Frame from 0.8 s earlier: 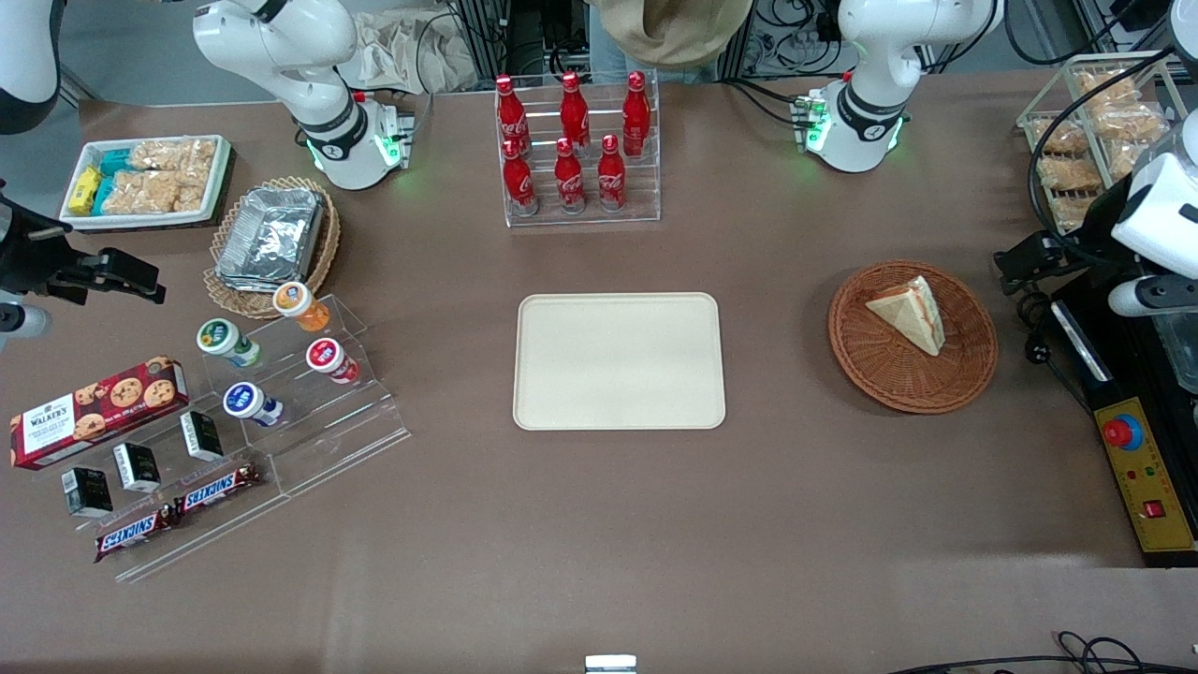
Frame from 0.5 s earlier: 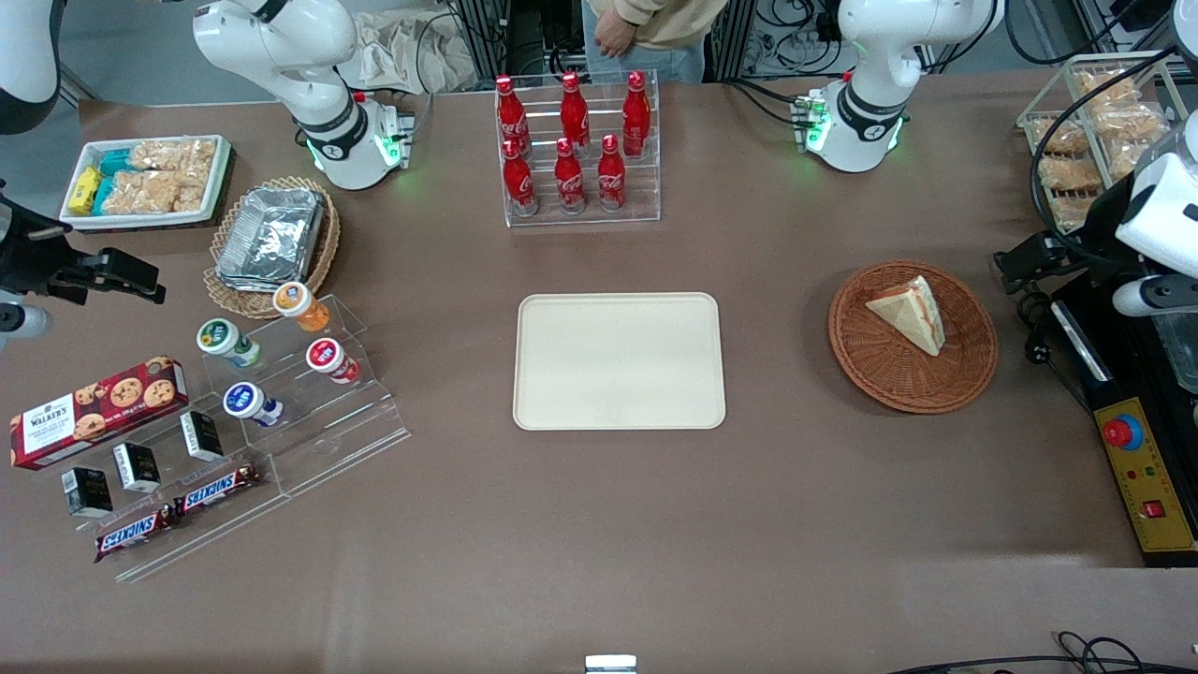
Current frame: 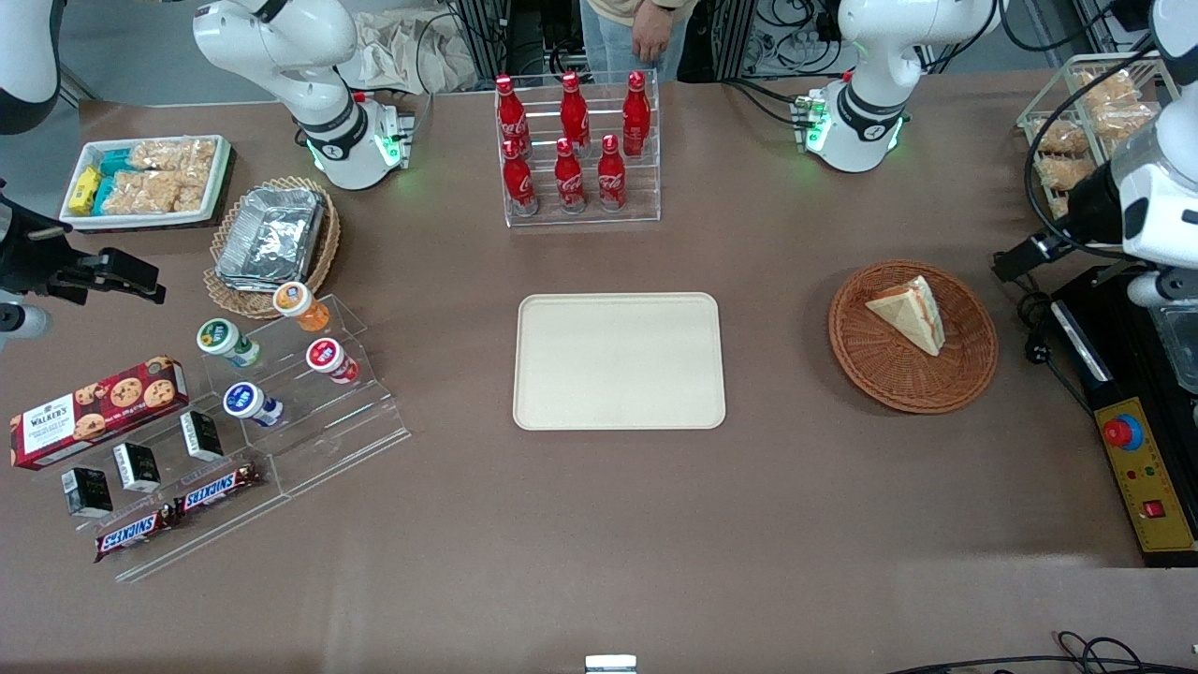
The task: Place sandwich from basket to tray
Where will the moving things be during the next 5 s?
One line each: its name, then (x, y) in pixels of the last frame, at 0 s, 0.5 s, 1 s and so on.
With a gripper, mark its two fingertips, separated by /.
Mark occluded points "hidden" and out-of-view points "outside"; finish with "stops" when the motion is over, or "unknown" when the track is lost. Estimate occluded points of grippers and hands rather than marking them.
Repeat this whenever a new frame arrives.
triangular wrapped sandwich: (910, 313) (910, 313) (910, 313) (910, 313) (910, 313) (910, 313) (895, 299) (876, 280) (829, 284) (731, 332) (695, 359)
gripper: (1001, 276)/(1063, 240) (992, 211)/(1035, 170) (969, 235)/(1005, 195) (927, 292)/(954, 254) (898, 325)/(924, 289) (898, 321)/(911, 303) (927, 303)/(938, 291) (967, 255)/(983, 248) (807, 242)/(824, 241) (716, 292)/(731, 293) (689, 329)/(702, 328)

